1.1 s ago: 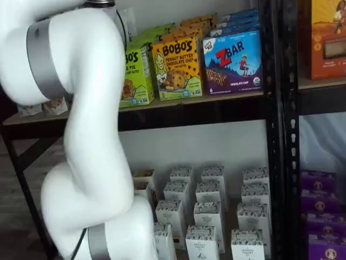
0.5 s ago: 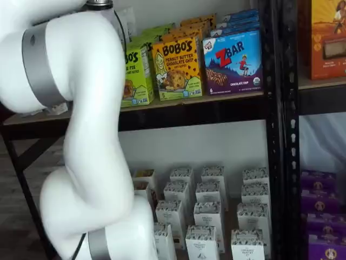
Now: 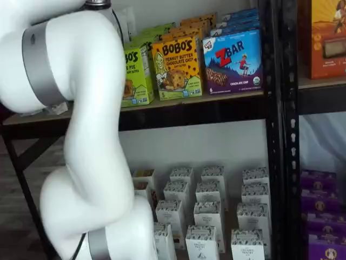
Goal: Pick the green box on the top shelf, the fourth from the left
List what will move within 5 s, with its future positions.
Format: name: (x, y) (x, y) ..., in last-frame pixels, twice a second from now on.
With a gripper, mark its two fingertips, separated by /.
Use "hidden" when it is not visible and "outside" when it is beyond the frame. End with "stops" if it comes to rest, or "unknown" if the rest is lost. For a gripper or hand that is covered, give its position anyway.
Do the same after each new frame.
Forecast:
robot gripper: (102, 67)/(105, 58) (103, 64)/(106, 55) (105, 58)/(108, 49) (106, 53)/(110, 43) (109, 48)/(112, 40) (112, 45)/(116, 37) (115, 44)/(118, 36) (117, 45)/(120, 38) (118, 48)/(122, 41) (119, 52)/(123, 45) (120, 56)/(123, 49)

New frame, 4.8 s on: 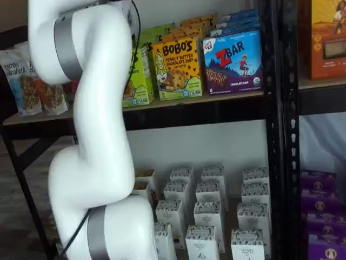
robot gripper: (120, 54)/(123, 47) (121, 58)/(124, 51) (121, 61)/(124, 54) (122, 60)/(124, 55) (122, 59)/(124, 55) (122, 59)/(124, 55) (122, 57)/(124, 54) (122, 56)/(124, 53) (121, 56)/(123, 53) (119, 57)/(122, 54) (116, 58)/(118, 54)

